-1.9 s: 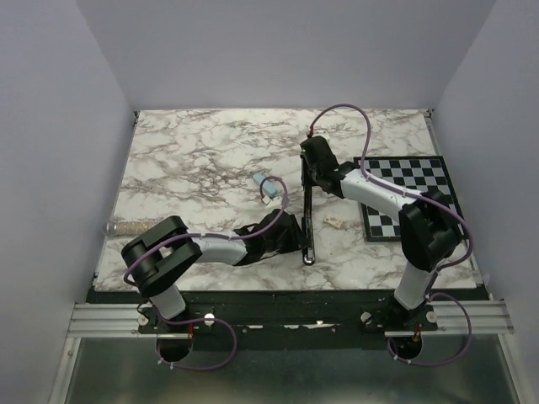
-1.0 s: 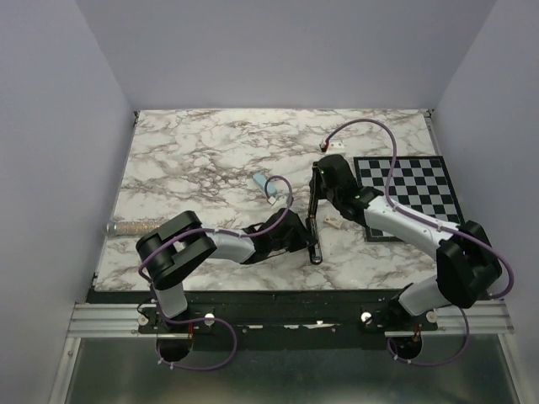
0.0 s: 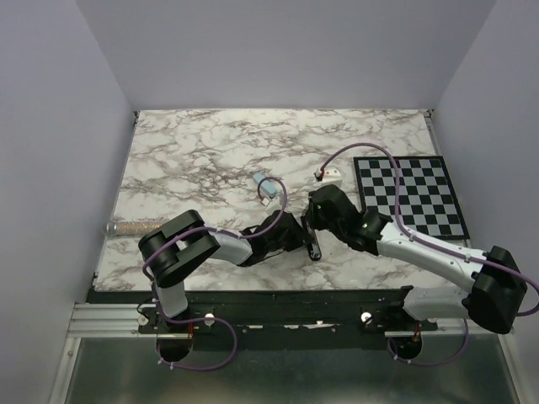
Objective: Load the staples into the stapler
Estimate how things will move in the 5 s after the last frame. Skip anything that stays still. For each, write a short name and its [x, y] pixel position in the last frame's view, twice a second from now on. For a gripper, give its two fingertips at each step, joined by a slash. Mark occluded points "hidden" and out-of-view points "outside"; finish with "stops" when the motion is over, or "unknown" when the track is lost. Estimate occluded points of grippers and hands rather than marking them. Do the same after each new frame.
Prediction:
black stapler: [312, 237] [306, 236] [300, 235] [300, 233] [303, 232] [307, 232] [307, 232] [304, 233] [304, 233] [306, 231] [309, 227]
robot's left gripper: [311, 238]/[312, 238] [309, 235]/[310, 234] [294, 237]/[303, 234] [288, 239]/[299, 235] [291, 236]/[304, 231] [297, 235]/[302, 234] [301, 234]/[301, 234] [298, 236]/[298, 236] [298, 235]/[298, 235] [306, 233]/[311, 230] [305, 237]/[316, 232]
robot's right gripper: [308, 217]/[315, 216] [310, 254]/[317, 252] [310, 249]/[316, 248] [328, 251]/[329, 251] [319, 239]/[335, 237] [313, 233]/[327, 232] [315, 231]/[328, 232] [309, 240]/[318, 242] [309, 240]/[314, 241] [317, 232]/[322, 232] [319, 234]/[326, 233]

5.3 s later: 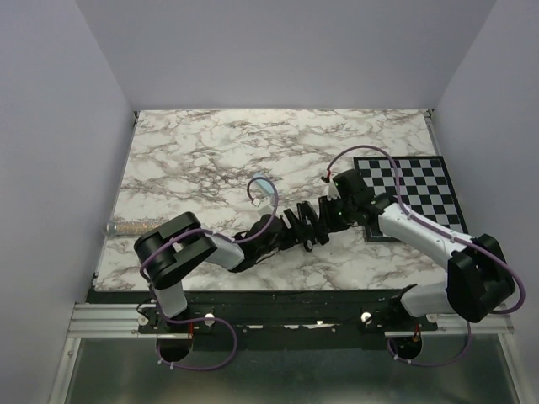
black stapler: [311, 226] [311, 235] [316, 236] [319, 234] [323, 232] [326, 230] [321, 233] [315, 233] [310, 219] [309, 199] [309, 198]
robot's left gripper: [299, 236]/[314, 231] [309, 239]/[312, 238] [314, 240]/[317, 239] [312, 241]/[316, 240] [307, 240]/[319, 235] [307, 242]/[319, 237] [291, 218]/[308, 215] [253, 210]/[276, 205] [232, 200]/[259, 195] [189, 197]/[217, 188] [145, 196]/[176, 185]
robot's right gripper: [316, 230]/[323, 228] [313, 231]/[314, 231] [317, 227]/[332, 226] [317, 239]/[321, 239] [320, 230]/[325, 230] [330, 230]/[335, 230] [326, 233]/[331, 232] [314, 235]/[319, 233] [312, 219]/[317, 218] [306, 196]/[321, 192] [346, 170]/[377, 173]

